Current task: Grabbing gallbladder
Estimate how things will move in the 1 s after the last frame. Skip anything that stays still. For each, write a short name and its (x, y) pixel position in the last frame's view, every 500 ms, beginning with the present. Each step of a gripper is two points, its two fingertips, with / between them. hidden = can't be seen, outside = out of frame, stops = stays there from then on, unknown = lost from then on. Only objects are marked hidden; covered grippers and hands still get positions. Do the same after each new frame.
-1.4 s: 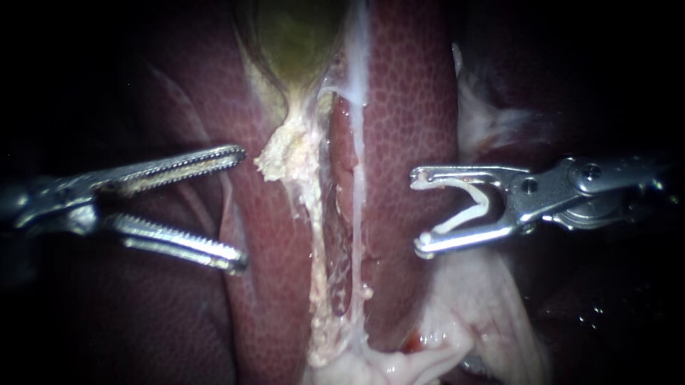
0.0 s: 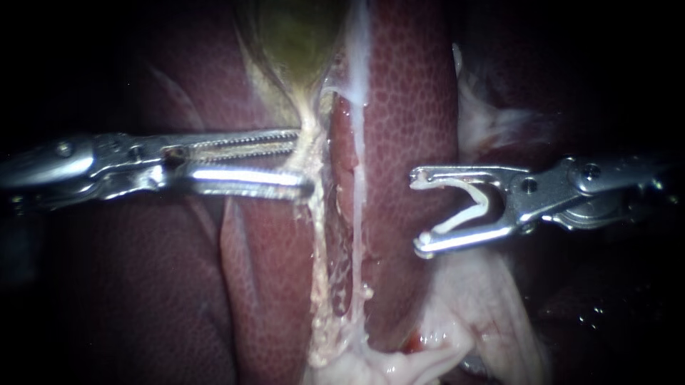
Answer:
left gripper: (304, 139)/(312, 188) (305, 151)/(307, 168) (274, 139)/(274, 147)

